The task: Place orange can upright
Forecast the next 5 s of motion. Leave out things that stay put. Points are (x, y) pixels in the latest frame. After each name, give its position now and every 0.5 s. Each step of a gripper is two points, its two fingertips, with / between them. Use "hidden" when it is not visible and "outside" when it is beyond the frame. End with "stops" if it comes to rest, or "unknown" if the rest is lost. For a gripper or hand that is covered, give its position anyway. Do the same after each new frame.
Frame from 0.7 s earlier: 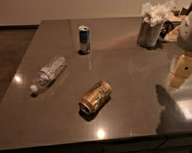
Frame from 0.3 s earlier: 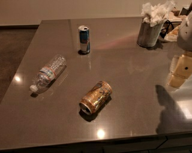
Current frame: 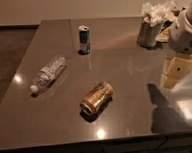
orange can: (97, 98) (96, 98) (96, 98) (96, 98) (96, 98) (96, 98) (97, 98) (96, 98) (98, 95) (101, 89) (104, 82)
robot gripper: (156, 39)/(165, 89) (138, 45)/(154, 94) (118, 54)/(142, 103) (99, 64)/(130, 111) (87, 72)/(122, 116) (78, 79)/(116, 121) (75, 85)/(110, 121) (79, 93)/(102, 117) (85, 93)/(98, 109) (90, 84)/(99, 101) (95, 74)/(98, 91)

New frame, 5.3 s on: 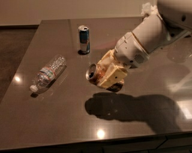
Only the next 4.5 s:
orange can: (105, 79) (107, 77) (107, 78) (107, 79) (107, 80) (107, 82) (107, 85) (107, 84) (107, 83) (112, 85)
robot gripper: (97, 68)/(98, 86) (101, 65)/(99, 82) (104, 65)/(100, 82) (105, 66)/(99, 83) (105, 67)/(99, 84) (106, 69)/(99, 86) (107, 72)/(100, 88) (107, 72)/(101, 88) (107, 71)/(100, 87) (110, 65)/(100, 97)

